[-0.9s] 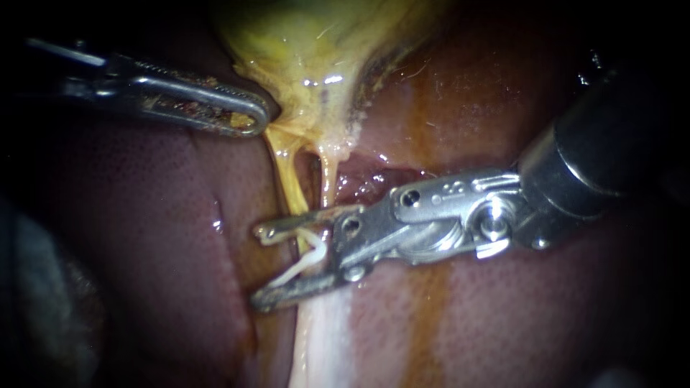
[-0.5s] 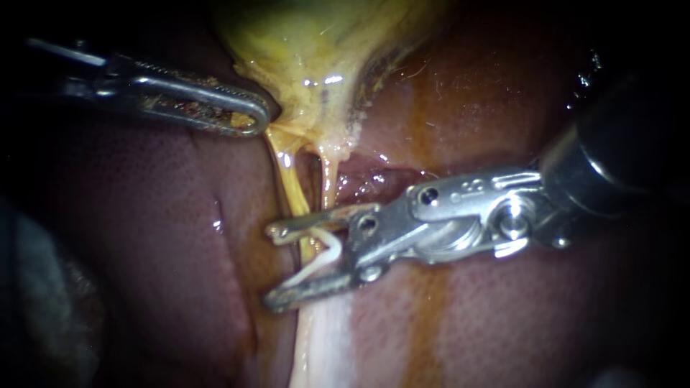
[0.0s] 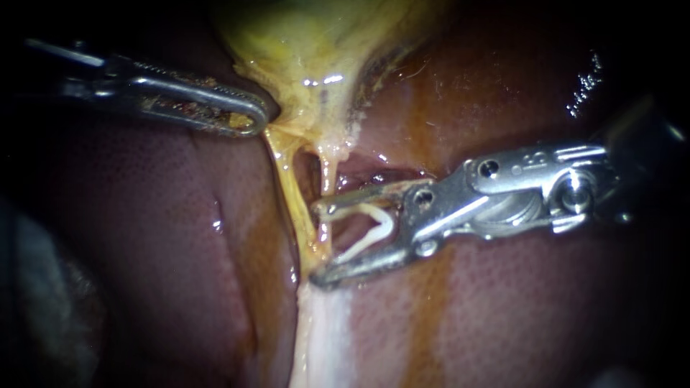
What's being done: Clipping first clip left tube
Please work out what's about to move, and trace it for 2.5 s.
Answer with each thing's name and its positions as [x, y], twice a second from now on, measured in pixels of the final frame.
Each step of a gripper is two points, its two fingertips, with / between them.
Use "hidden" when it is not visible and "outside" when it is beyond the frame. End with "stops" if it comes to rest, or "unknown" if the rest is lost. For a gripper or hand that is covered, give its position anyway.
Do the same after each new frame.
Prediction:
white surgical clip: [362, 231] [342, 233] [341, 234] [320, 245] [302, 257] [287, 268]
yellow tissue tube: [295, 203] [292, 203] [293, 203] [295, 203] [288, 206] [278, 209]
right gripper: [314, 208]/[312, 278] [302, 210]/[293, 274] [301, 214]/[296, 275] [277, 226]/[276, 289] [257, 238]/[256, 302] [240, 251]/[237, 313]

